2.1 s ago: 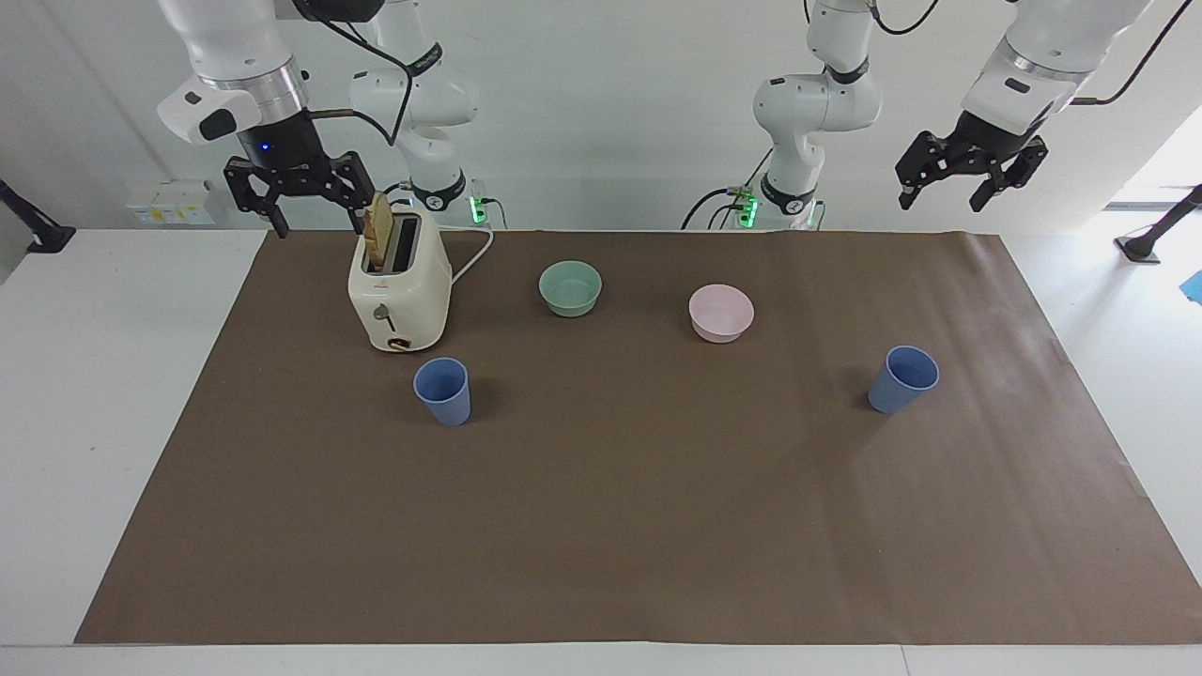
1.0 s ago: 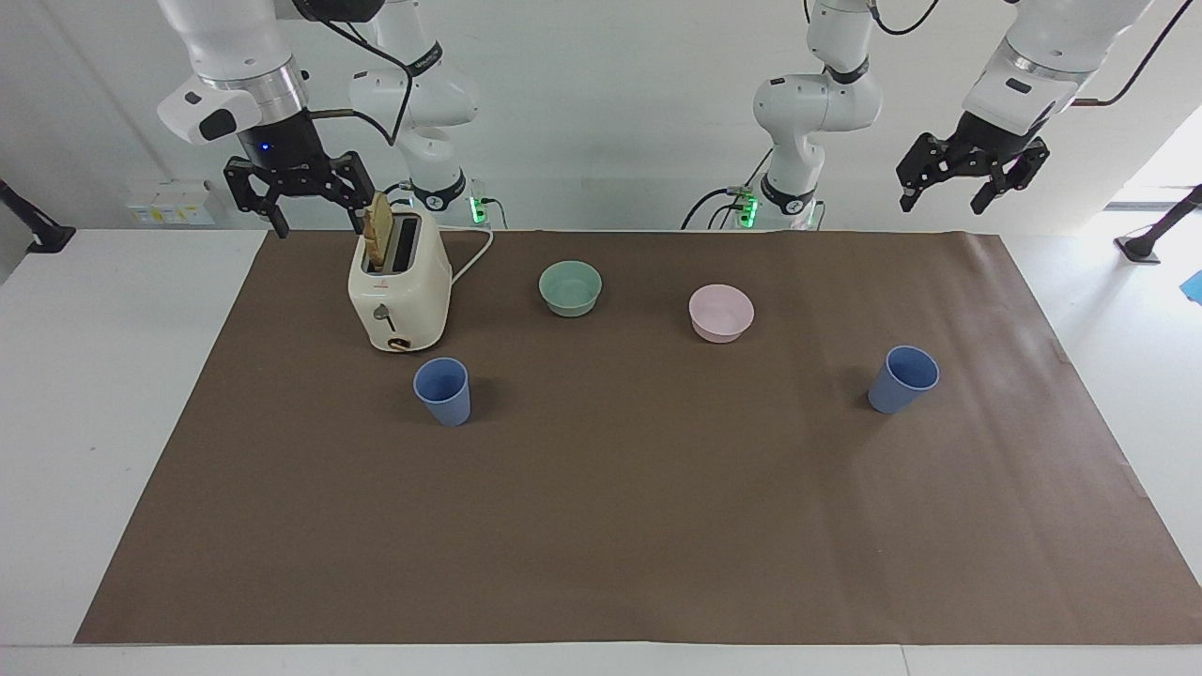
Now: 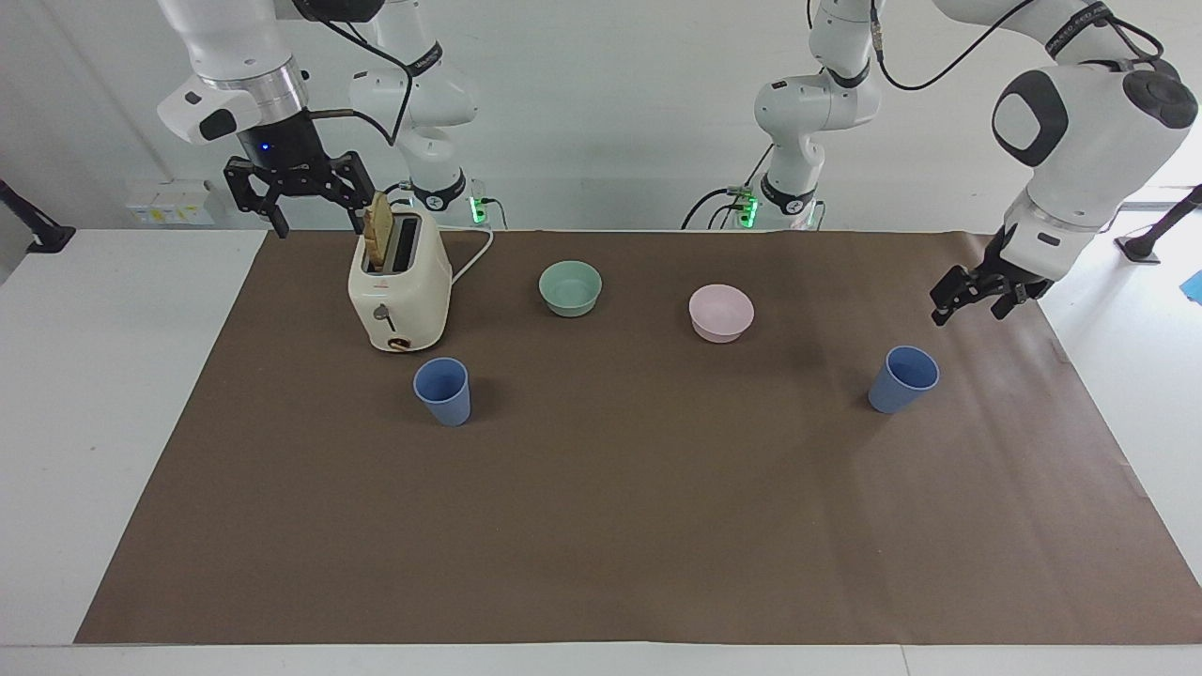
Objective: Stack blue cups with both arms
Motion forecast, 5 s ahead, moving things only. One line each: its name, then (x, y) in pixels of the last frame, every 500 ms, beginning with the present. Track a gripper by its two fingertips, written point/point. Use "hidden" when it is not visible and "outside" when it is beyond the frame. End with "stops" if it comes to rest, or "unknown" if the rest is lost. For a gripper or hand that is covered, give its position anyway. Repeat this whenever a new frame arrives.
blue cup: (903, 379) (903, 379) (903, 379) (903, 382) (897, 389) (776, 377) (683, 380) (657, 394) stops
robot's left gripper: (943, 323)/(999, 316) (934, 370)/(981, 360) (917, 375)/(960, 366) (928, 378)/(931, 377) (934, 383)/(936, 382) (796, 371)/(799, 370) (697, 372)/(699, 372) (677, 387)/(679, 387) (670, 389)/(673, 388) (658, 393)/(695, 383) (721, 376)/(772, 363)

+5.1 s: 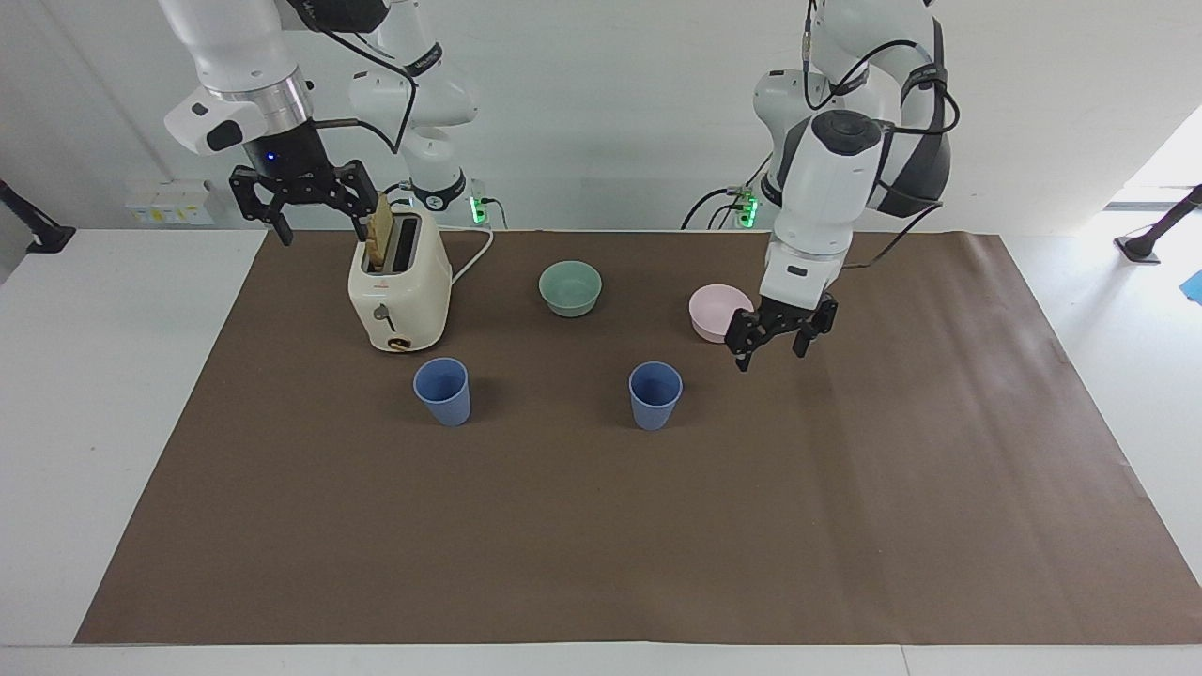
blue cup: (443, 391) (443, 391) (443, 391) (443, 391) (443, 391) (458, 391) (486, 392) (543, 376) (623, 357) (658, 340) (664, 345)
robot's left gripper: (743, 370)/(795, 357) (811, 354)/(868, 346) (876, 332)/(936, 334) (894, 286)/(959, 289) (917, 245)/(984, 247) (923, 229)/(992, 231) stops
robot's right gripper: (291, 240)/(361, 237) (322, 310)/(386, 306) (363, 374)/(422, 368) (379, 380)/(435, 374) (384, 389)/(438, 382) (409, 389)/(420, 388) (458, 383)/(461, 383) (513, 362)/(516, 362) (600, 345)/(603, 346) (636, 321)/(639, 321) (635, 333)/(637, 333)

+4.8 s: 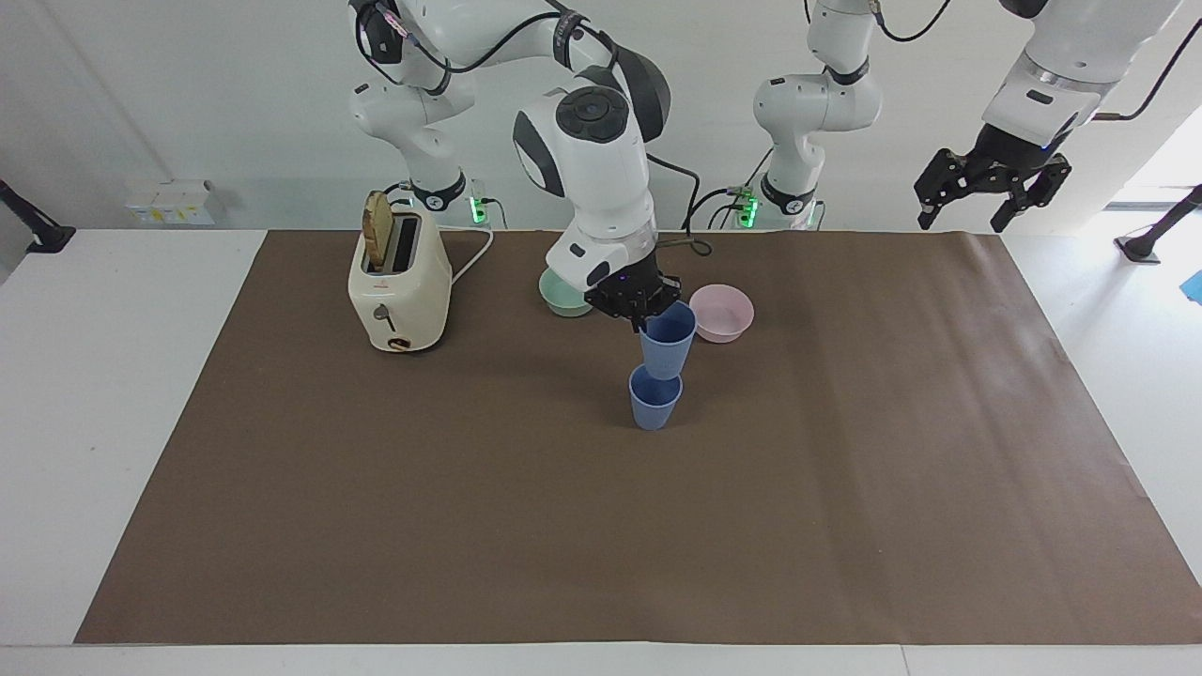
blue cup: (667, 340) (660, 353) (656, 364) (655, 370) (655, 387) stops
robot's right gripper: (638, 328)/(640, 328) (631, 343)/(634, 343) (629, 355)/(632, 355) (628, 361)/(631, 362) (617, 364)/(643, 365) (591, 366)/(647, 368) (488, 357)/(551, 360) (403, 317)/(471, 318) (325, 285)/(398, 284) (292, 233)/(367, 231) (282, 230)/(355, 229)

